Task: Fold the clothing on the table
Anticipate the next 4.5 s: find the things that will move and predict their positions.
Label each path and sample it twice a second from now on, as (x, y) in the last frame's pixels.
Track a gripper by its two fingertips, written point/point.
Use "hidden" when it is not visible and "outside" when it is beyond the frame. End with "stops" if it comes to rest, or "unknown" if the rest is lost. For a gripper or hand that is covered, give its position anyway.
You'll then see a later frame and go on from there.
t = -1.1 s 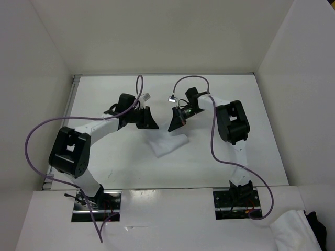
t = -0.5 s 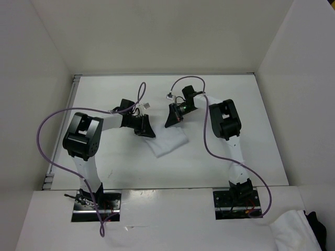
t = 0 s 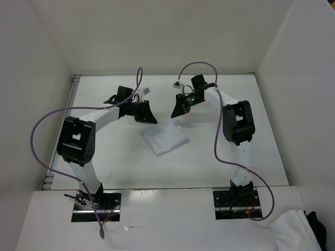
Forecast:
robot's left gripper: (155, 123)/(157, 123) (156, 132)/(158, 132) (156, 132)/(158, 132) (156, 131)/(158, 131) (156, 131)/(157, 131) (153, 134)/(153, 134) (154, 132)/(154, 132) (158, 137)/(158, 137) (169, 142)/(169, 142) (159, 133)/(168, 133)
robot's right gripper: (171, 118)/(171, 118) (185, 148)/(185, 148) (184, 147)/(184, 147) (182, 142)/(182, 142) (182, 133)/(182, 133) (183, 130)/(183, 130) (177, 133)/(177, 133) (177, 130)/(177, 130) (174, 120)/(174, 120) (186, 100)/(200, 96)

